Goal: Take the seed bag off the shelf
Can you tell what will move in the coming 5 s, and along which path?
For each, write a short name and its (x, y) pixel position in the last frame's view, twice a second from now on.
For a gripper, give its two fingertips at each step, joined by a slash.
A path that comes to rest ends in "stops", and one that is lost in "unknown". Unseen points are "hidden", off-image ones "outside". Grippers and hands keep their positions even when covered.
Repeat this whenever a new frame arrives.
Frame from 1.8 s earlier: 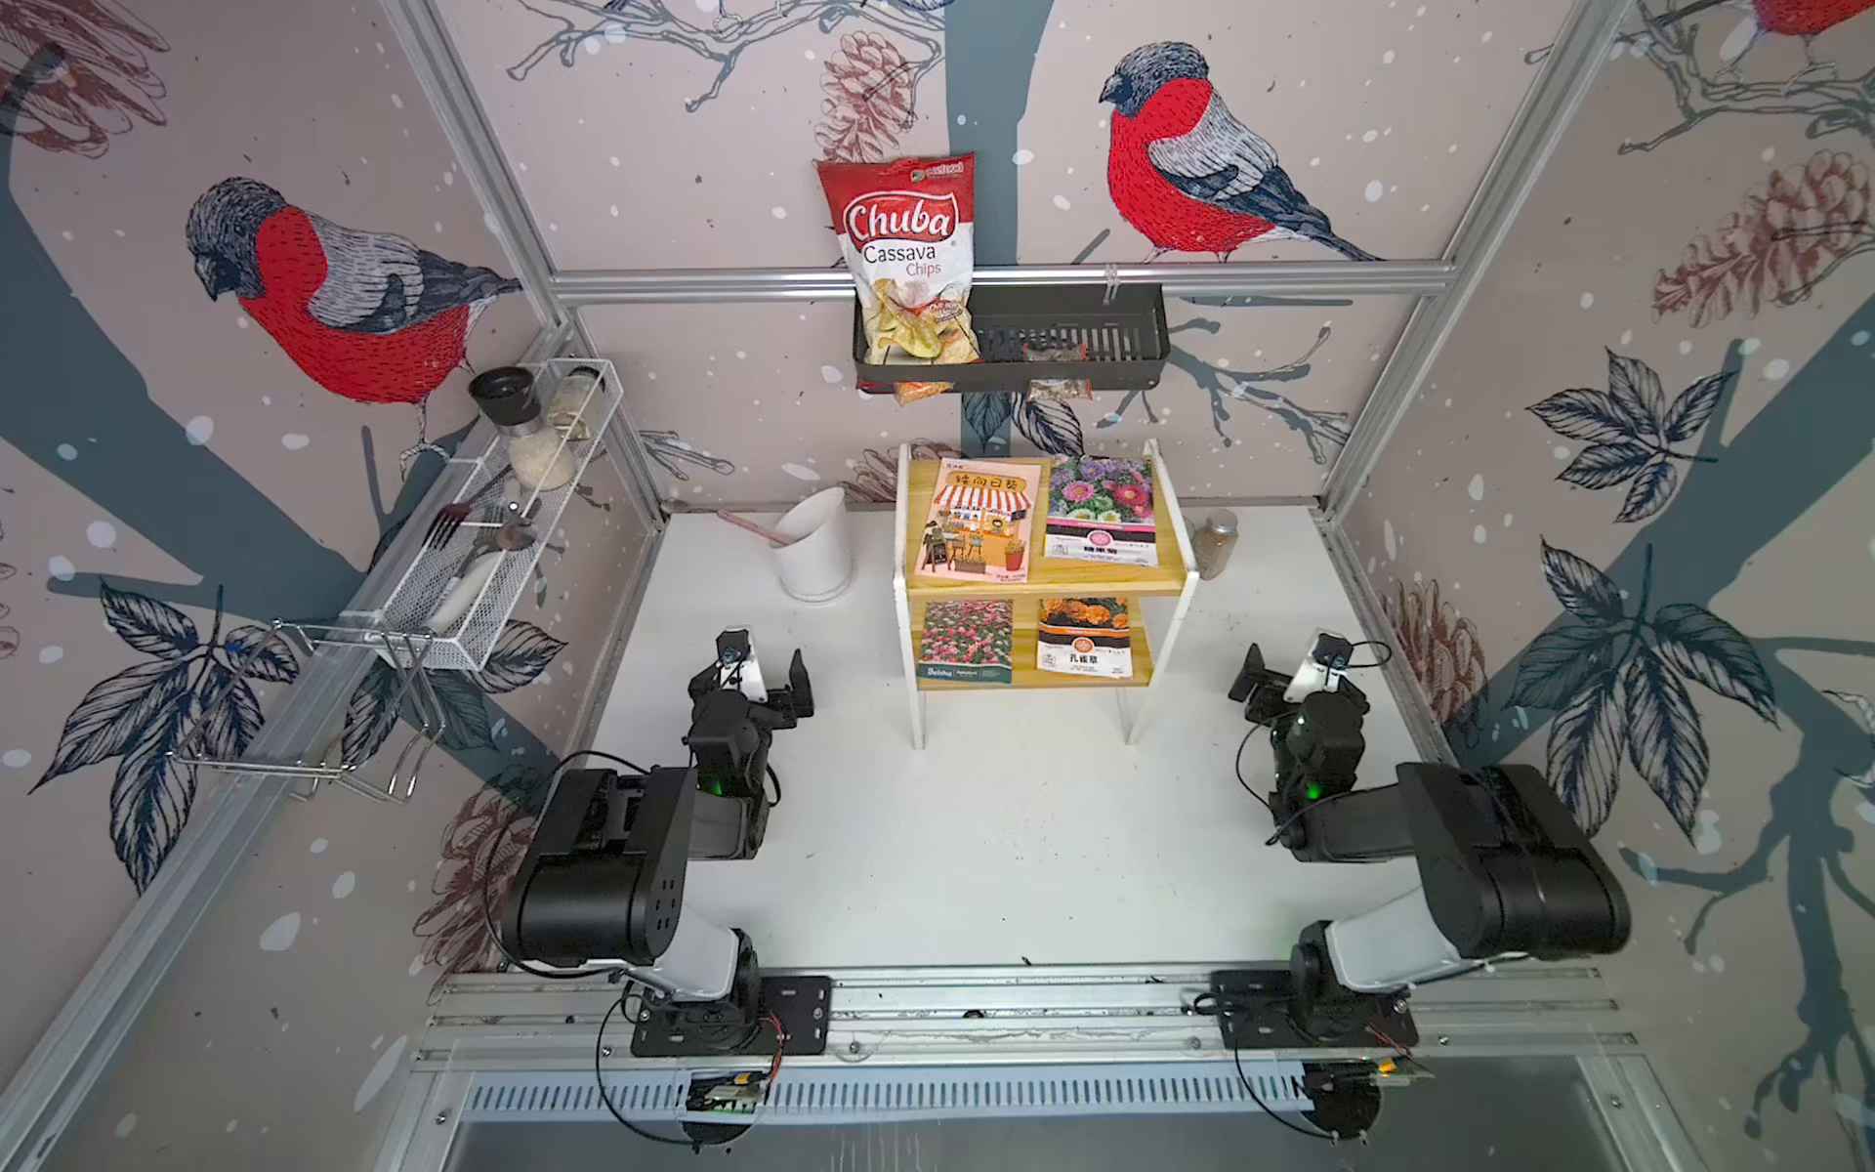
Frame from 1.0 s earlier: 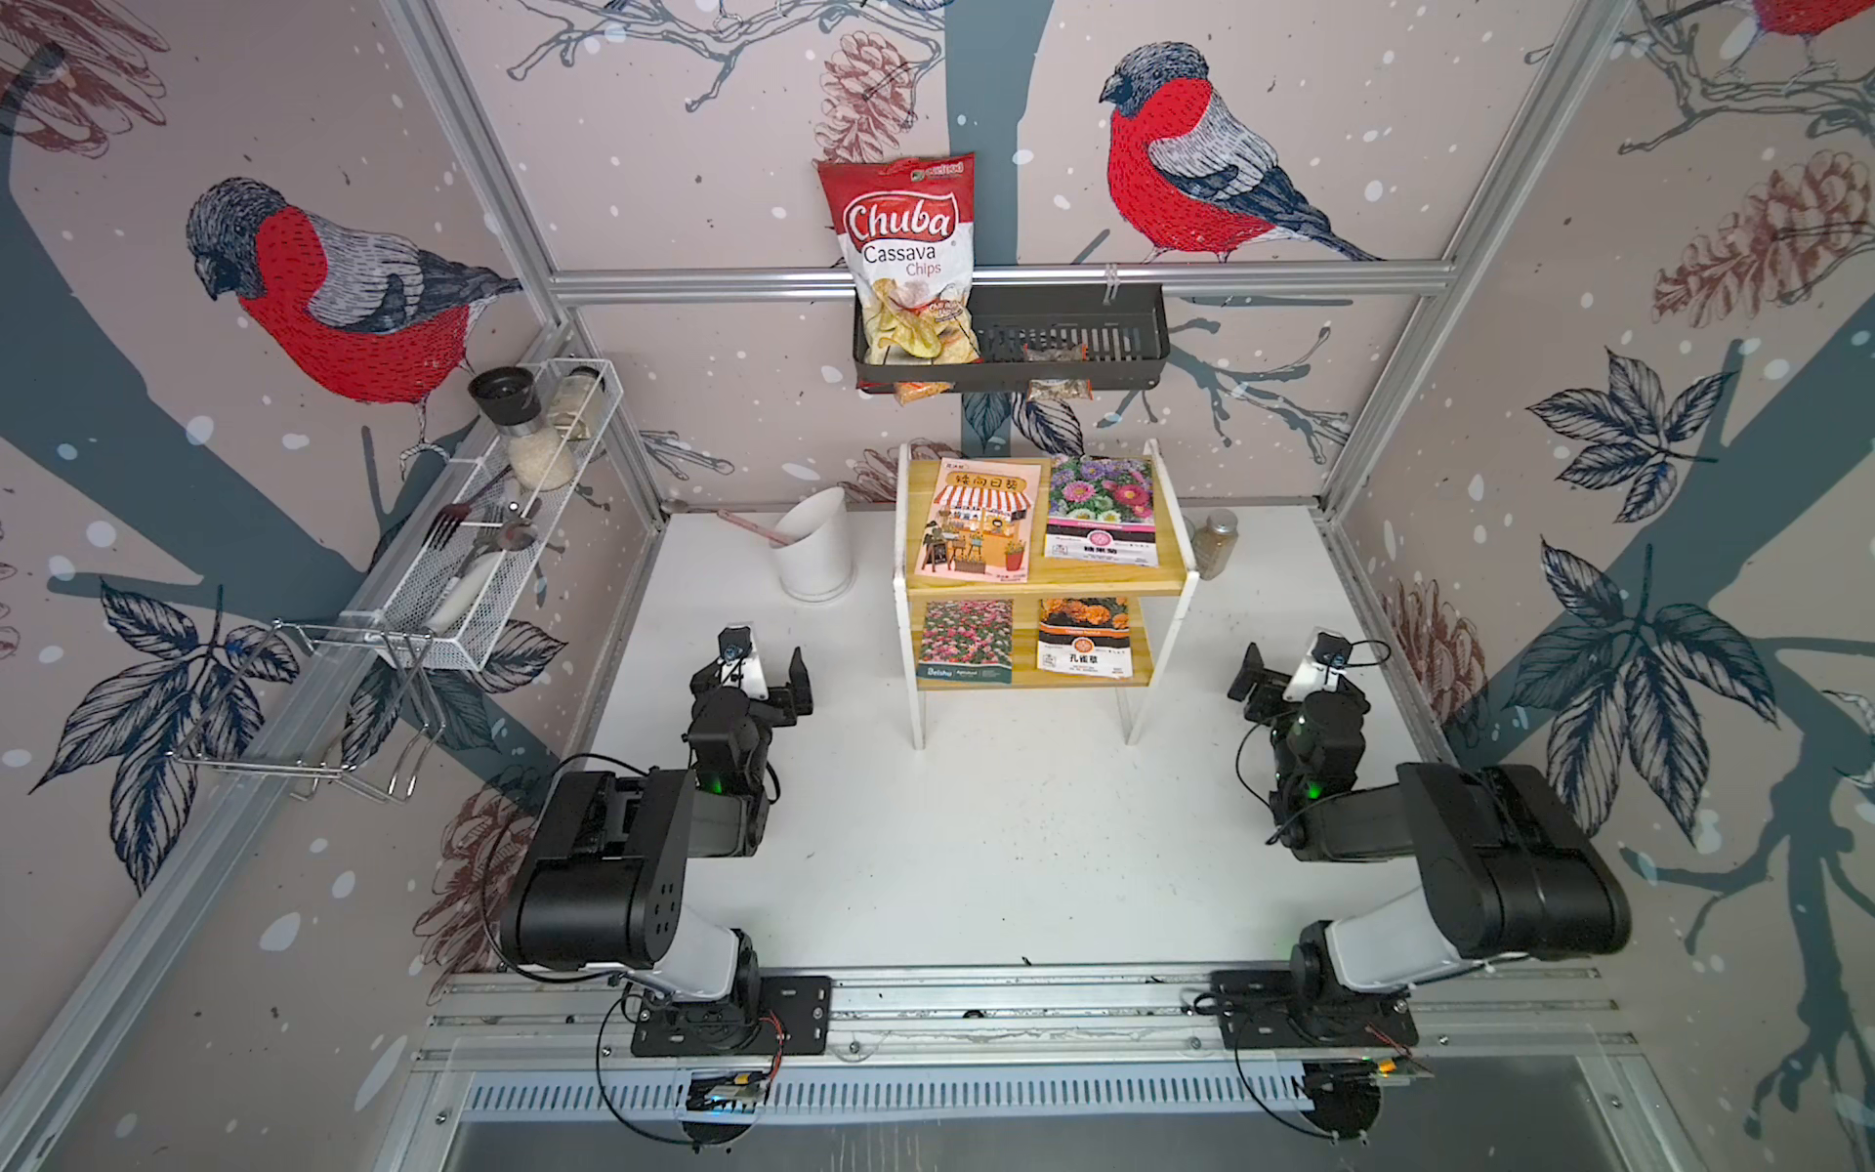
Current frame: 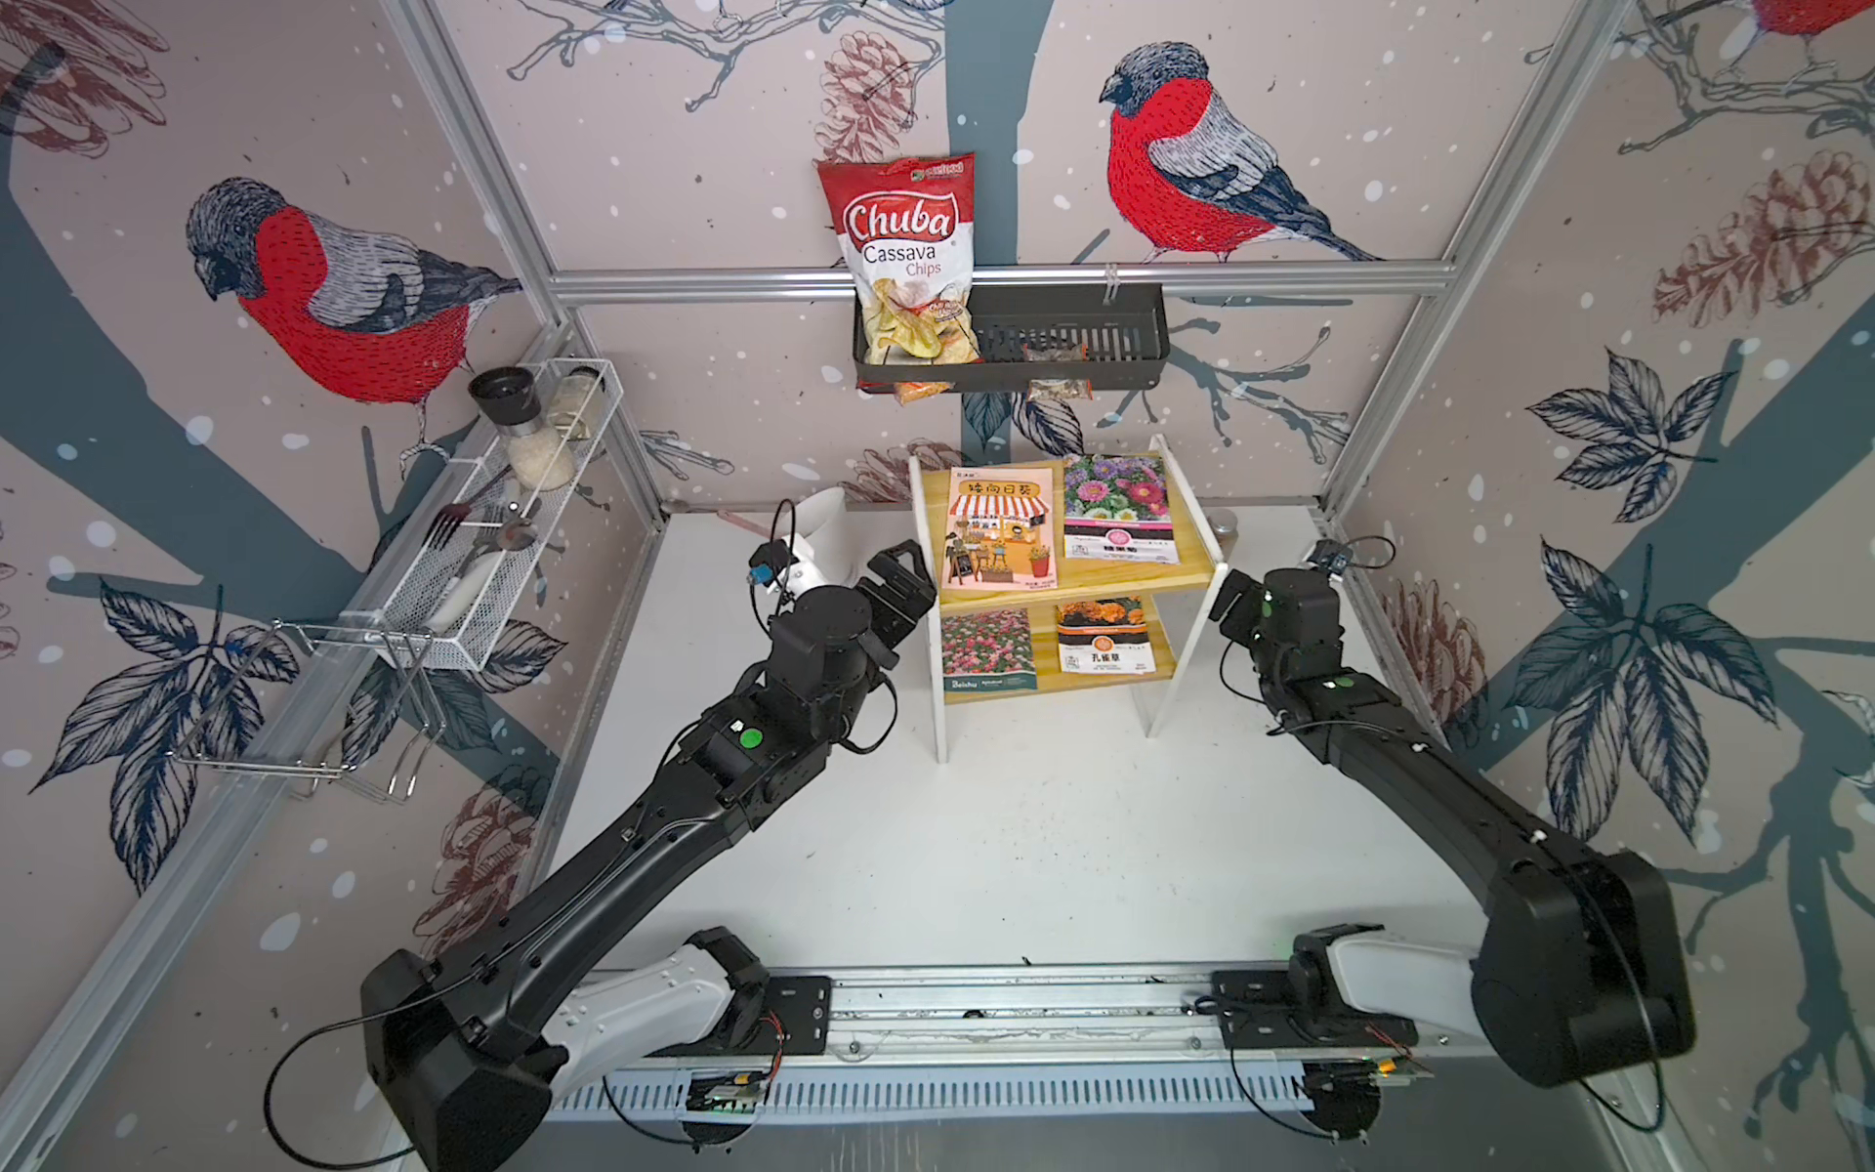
orange seed bag with striped awning picture: (999, 527) (999, 527) (968, 511) (943, 498) (941, 498) (941, 498) (942, 493) (941, 492) (943, 498) (952, 512) (952, 519)
seed bag with purple and pink flowers: (1119, 510) (1119, 510) (1087, 498) (1060, 489) stops
seed bag with orange marigolds: (1102, 627) (1102, 627) (1074, 614) (1051, 603) stops
green-edged seed bag with small pink flowers: (987, 639) (987, 639) (960, 621) (937, 606) stops
wooden two-tier shelf with white frame: (1060, 586) (1060, 586) (1028, 571) (1002, 560) stops
robot's left gripper: (865, 593)/(913, 545) (887, 585)/(933, 530) (892, 578)/(947, 527) (852, 532)/(903, 478) (844, 589)/(877, 527) (929, 561)/(956, 498) (937, 565)/(958, 499) (938, 584)/(953, 531) (945, 569)/(956, 537) (948, 580)/(959, 550) (946, 572)/(952, 556)
robot's right gripper: (1227, 578)/(1295, 614) (1184, 578)/(1248, 607) (1128, 569)/(1190, 596) (1096, 558)/(1154, 587) (1124, 573)/(1181, 606) (1126, 578)/(1183, 610) (1140, 587)/(1197, 620) stops

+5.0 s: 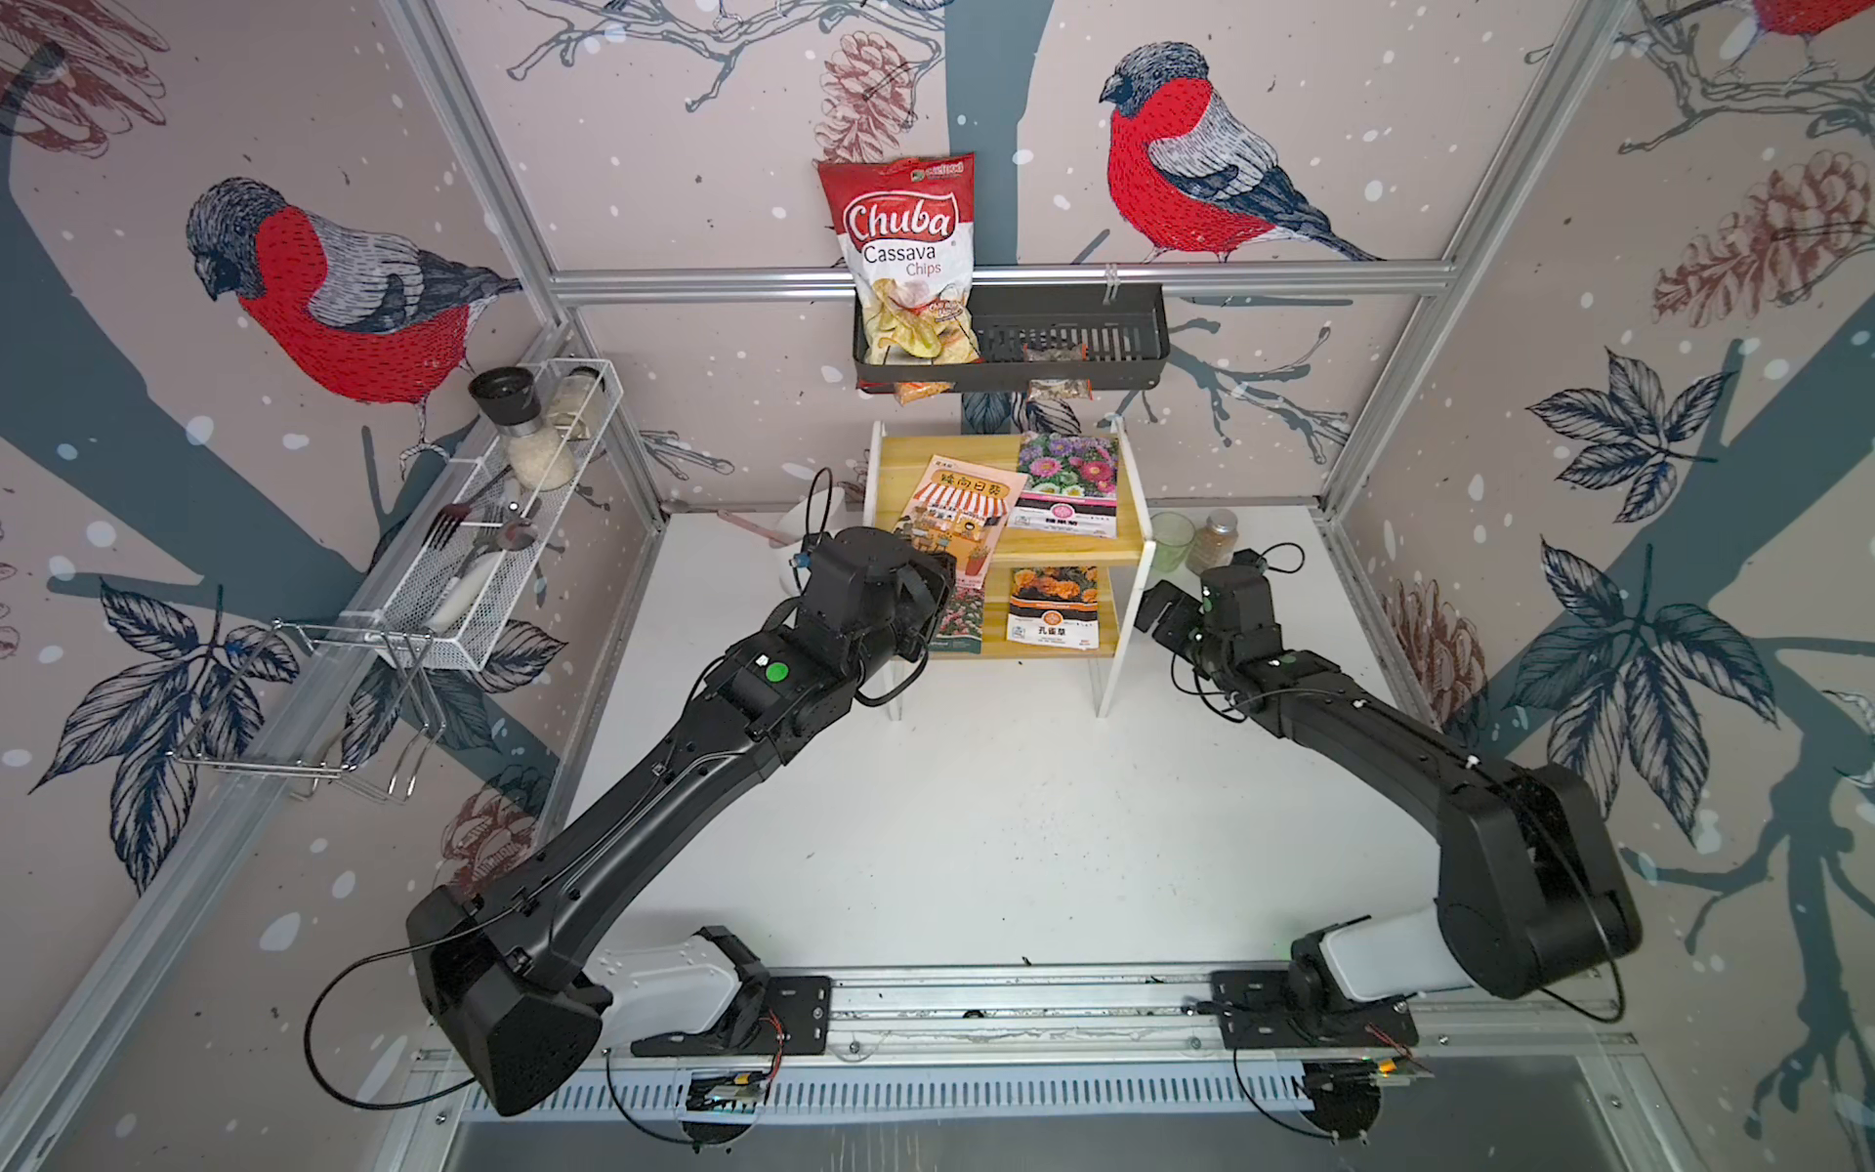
orange seed bag with striped awning picture: (952, 519) (924, 524) (876, 549) (821, 642) (828, 753) (827, 783) stops
seed bag with purple and pink flowers: (1066, 483) (1066, 483) (1066, 483) (1066, 483) (1066, 483) (1066, 477) (1066, 450) (1068, 450) (1069, 451) (1065, 448) (1049, 445)
seed bag with orange marigolds: (1055, 598) (1055, 598) (1055, 598) (1055, 598) (1055, 598) (1055, 591) (1058, 564) stops
robot's left gripper: (946, 572)/(952, 556) (943, 563)/(944, 559) (873, 555)/(873, 552) (817, 710)/(817, 708) (832, 789)/(832, 787) (816, 831)/(827, 763) (812, 833)/(837, 764) (813, 837)/(839, 768) (824, 792)/(861, 729) (817, 797)/(852, 734) (815, 805)/(849, 741)
robot's right gripper: (1141, 597)/(1196, 632) (1144, 597)/(1199, 632) (1161, 588)/(1219, 625) (1136, 635)/(1198, 668) (1068, 650)/(1130, 684) (1061, 588)/(1107, 642) (1051, 533)/(1081, 601) (1084, 515)/(1104, 590) (1095, 468)/(1113, 542) (1060, 457)/(1081, 528) (1046, 479)/(1072, 548)

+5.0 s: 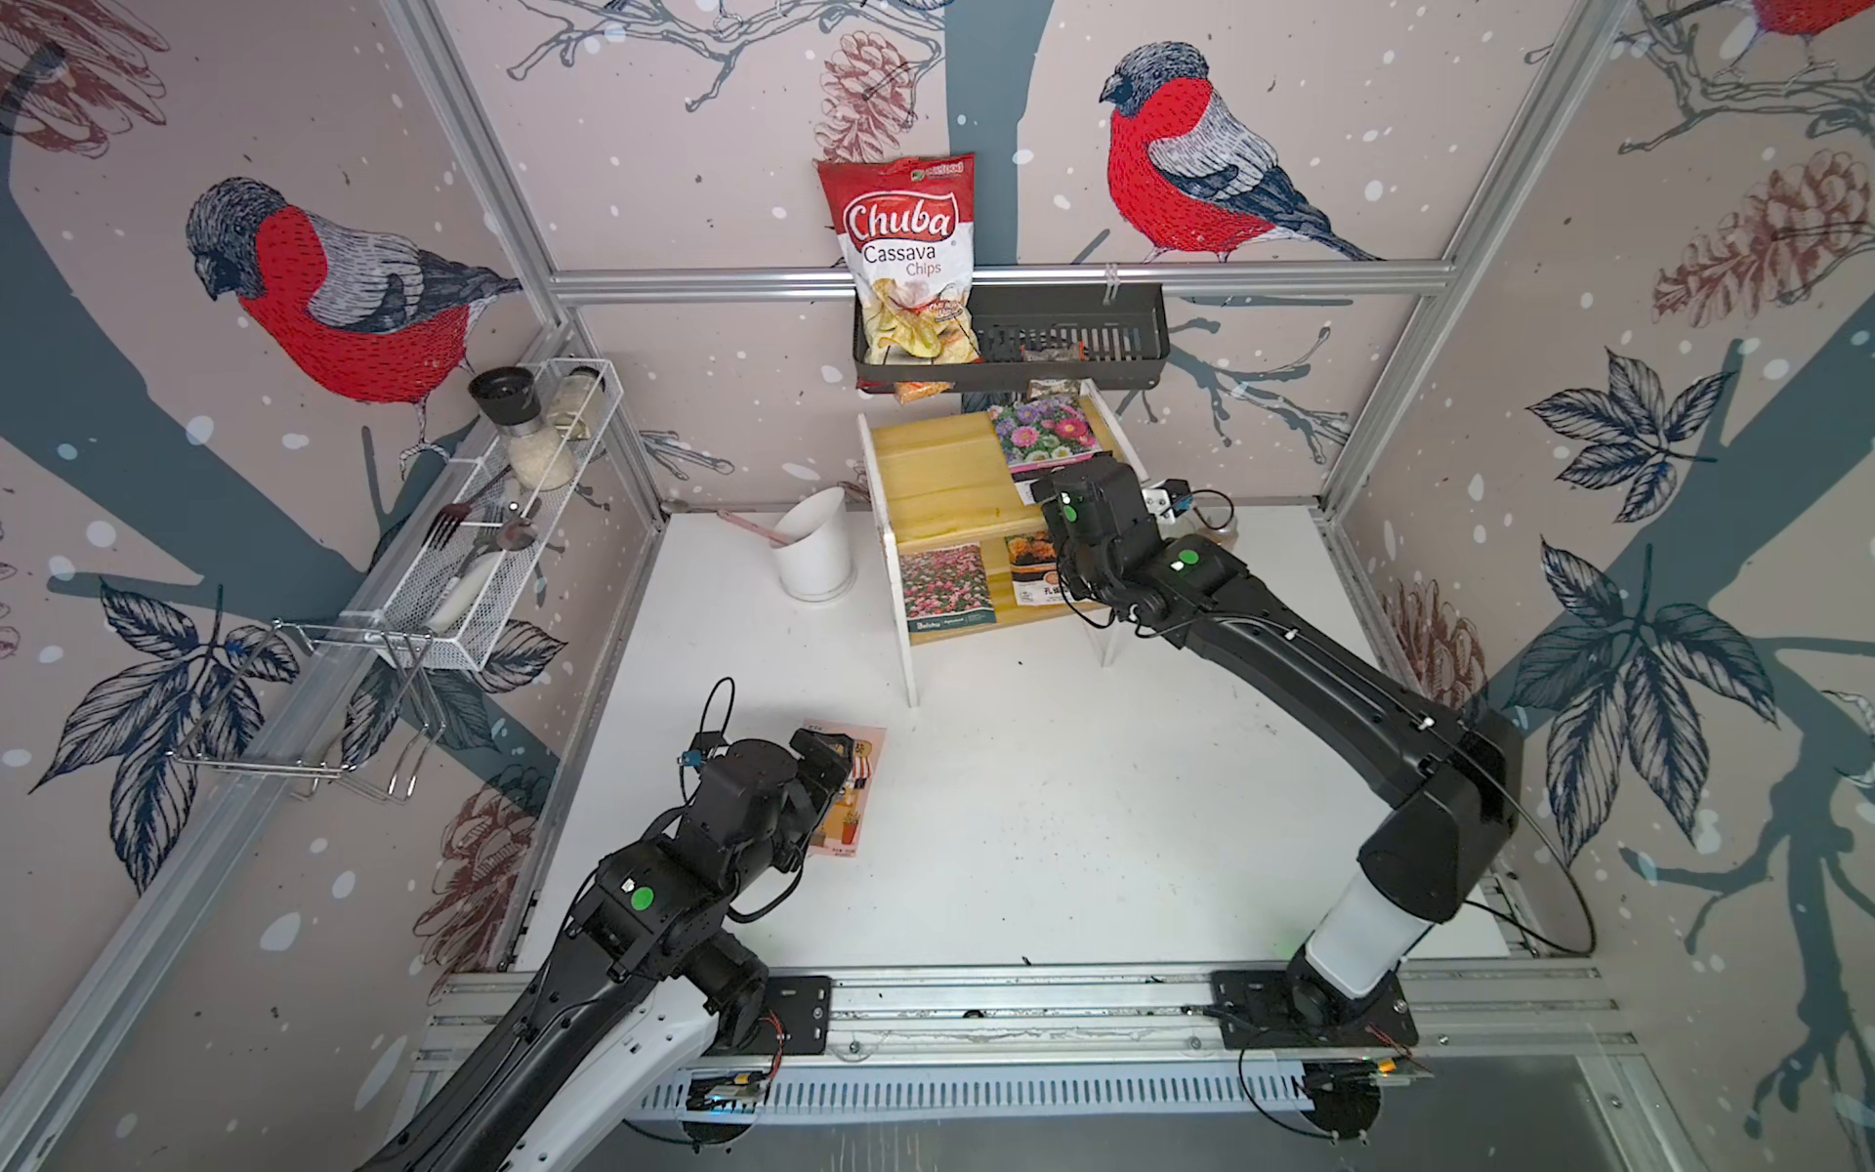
seed bag with purple and pink flowers: (1049, 445) (1041, 456) (1035, 469) (1032, 485) (1037, 495) (1043, 498) (1052, 487) (1103, 532) (1182, 657) (1225, 740) (1233, 756)
robot's right gripper: (1046, 479)/(1072, 548) (1044, 491)/(1068, 561) (1043, 504)/(1064, 565) (1046, 519)/(1063, 569) (1051, 529)/(1062, 559) (1061, 523)/(1065, 534) (1057, 518)/(1058, 520) (1138, 569)/(1138, 571) (1199, 703)/(1200, 705) (1237, 760)/(1252, 804) (1155, 686)/(1185, 753)

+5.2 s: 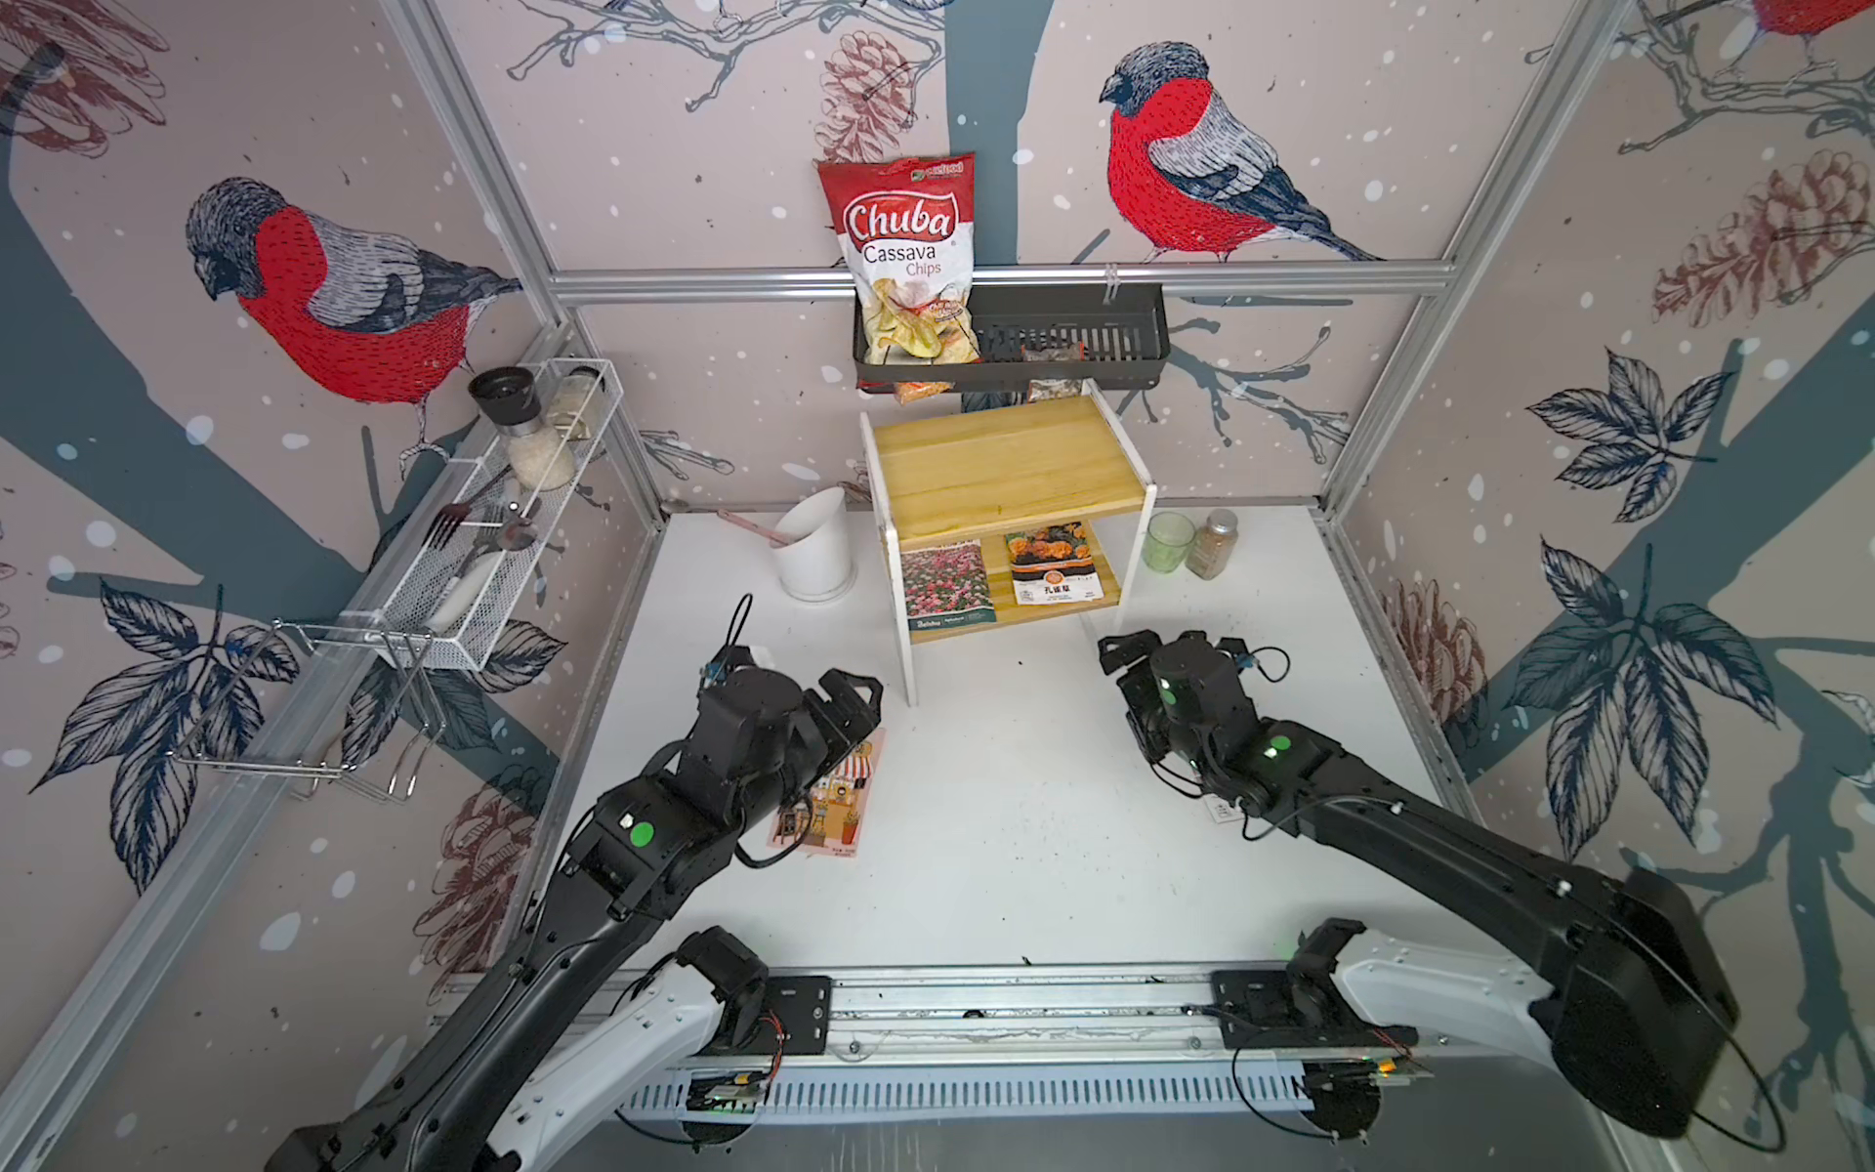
robot's left gripper: (828, 735)/(878, 684) (856, 538)/(929, 506) (856, 520)/(922, 497) (816, 520)/(869, 501) (803, 519)/(868, 495) (827, 542)/(897, 513) (836, 545)/(891, 522) stops
robot's right gripper: (1103, 641)/(1132, 703) (1072, 599)/(1098, 658) (1055, 578)/(1080, 636) (1047, 567)/(1071, 625) (1034, 567)/(1059, 625) (1035, 572)/(1058, 631) (1037, 584)/(1058, 636) (1038, 592)/(1055, 636) (1043, 605)/(1060, 642) (1047, 608)/(1055, 623) (1044, 603)/(1045, 606)

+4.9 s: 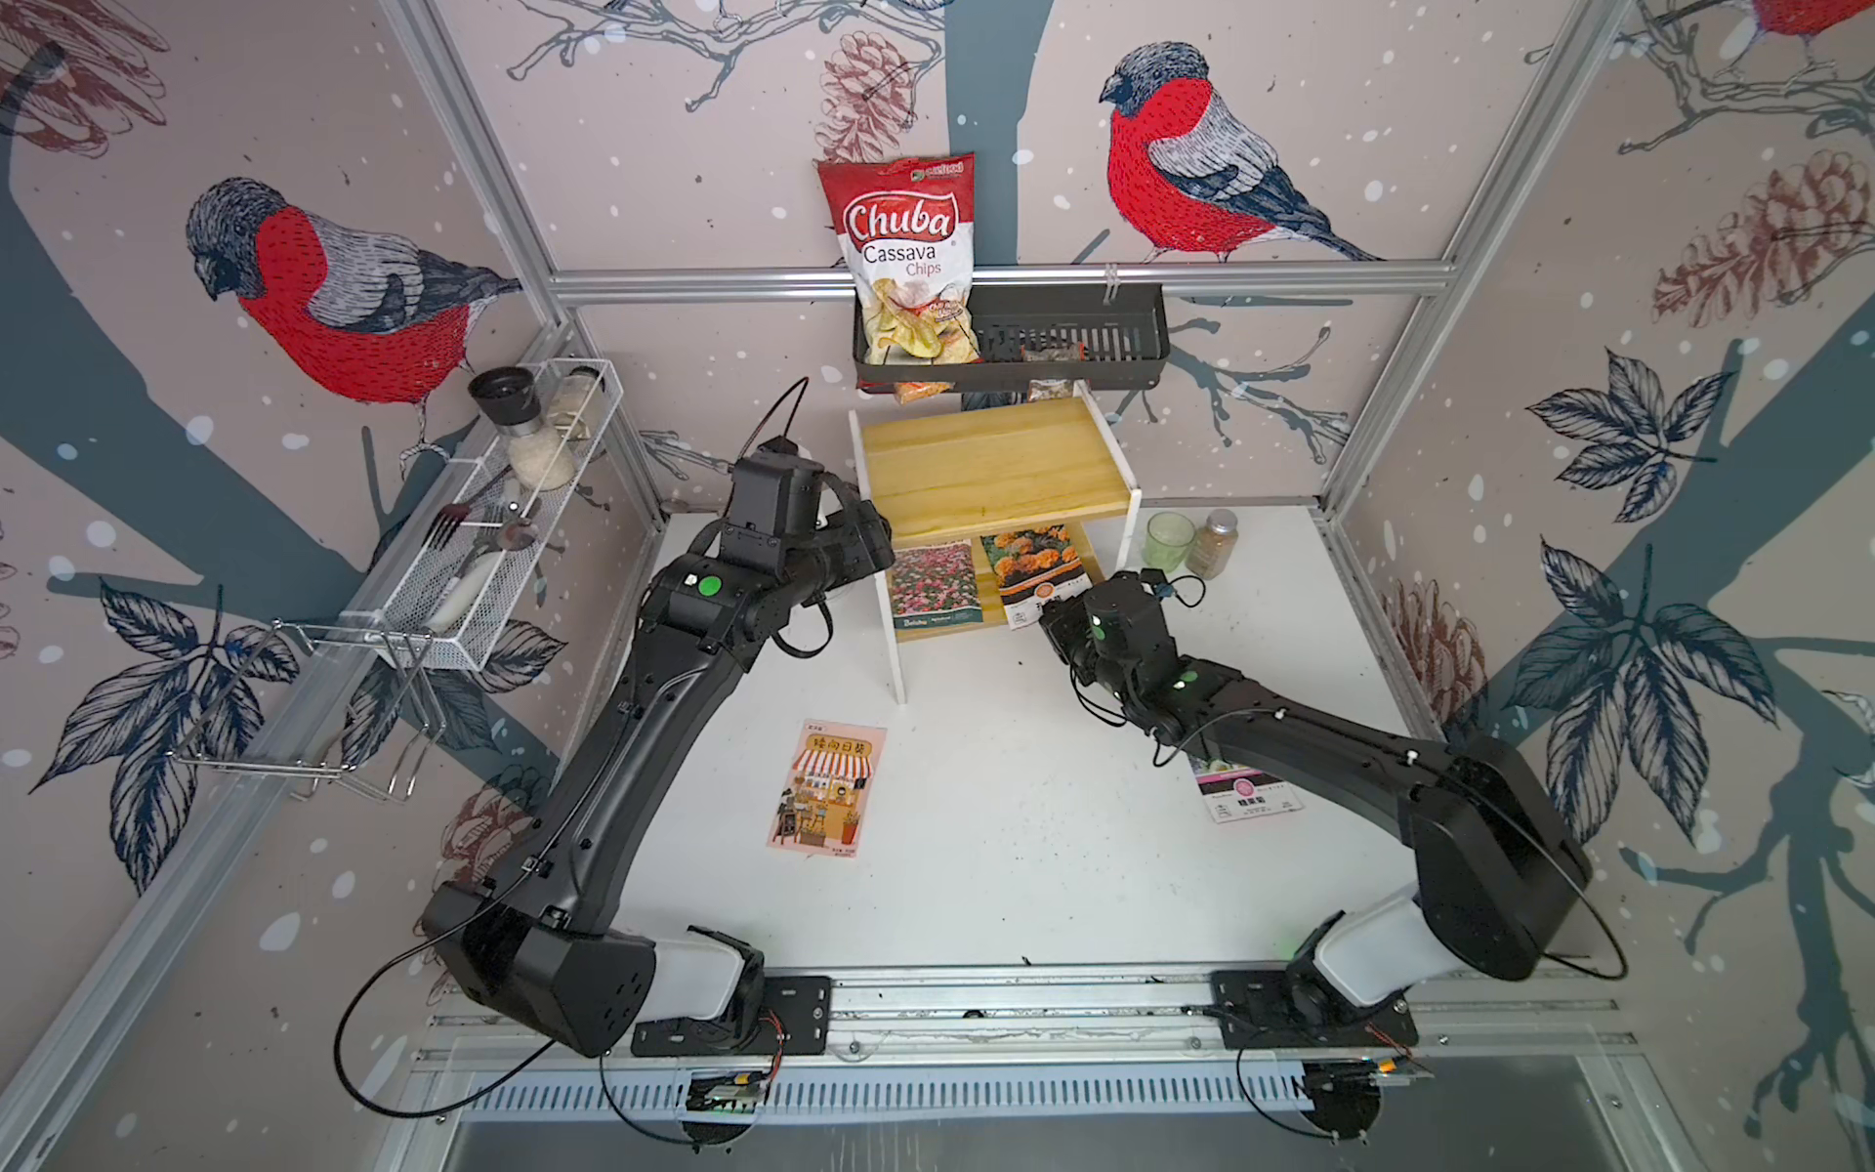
seed bag with orange marigolds: (1037, 568) (1037, 563) (1105, 683) (1142, 748) stops
green-edged seed bag with small pink flowers: (932, 577) (932, 577) (932, 577) (932, 577) (932, 577) (932, 577) (932, 577) (949, 589) (960, 592) (969, 600) (978, 598)
robot's right gripper: (1046, 606)/(1047, 607) (1047, 590)/(1048, 592) (1125, 733)/(1125, 735) (1153, 776)/(1165, 807) (1074, 697)/(1115, 755) (954, 602)/(993, 648) (942, 598)/(974, 637) (967, 609)/(991, 640) (979, 612)/(990, 628) (988, 621)/(995, 631) (993, 617)/(995, 619)

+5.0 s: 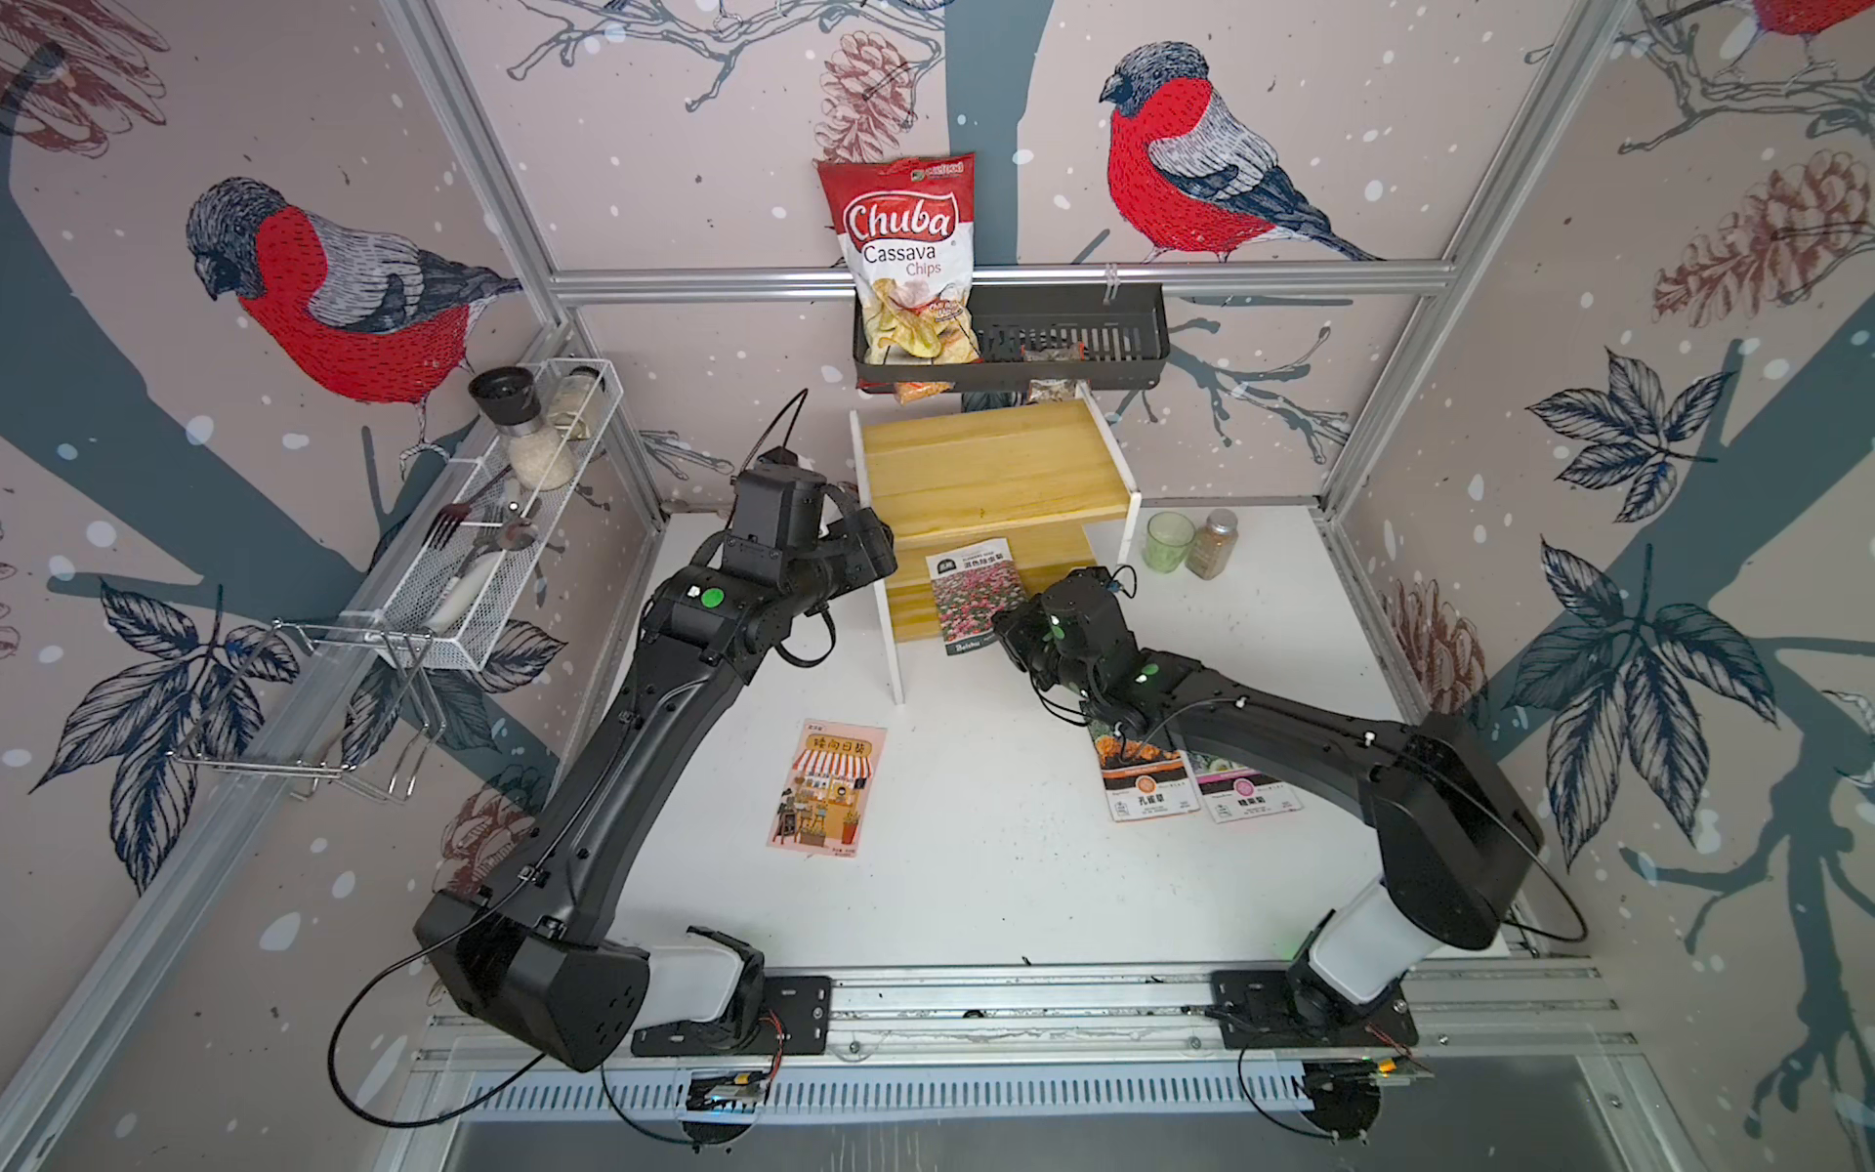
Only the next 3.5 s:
green-edged seed bag with small pink flowers: (979, 598) (981, 613) (962, 700) (934, 744) (926, 762) stops
robot's left gripper: (831, 558)/(888, 534) (828, 560)/(886, 537) (827, 562)/(884, 538) (816, 569)/(876, 545) (795, 582)/(870, 556) (738, 668)/(817, 644) (699, 736)/(772, 716) (712, 692)/(783, 679)
robot's right gripper: (993, 616)/(995, 619) (994, 625)/(996, 627) (988, 728)/(989, 730) (943, 757)/(946, 762) (958, 762)/(1008, 816) (1198, 641)/(1243, 699) (1270, 656)/(1335, 693) (1243, 663)/(1315, 680)

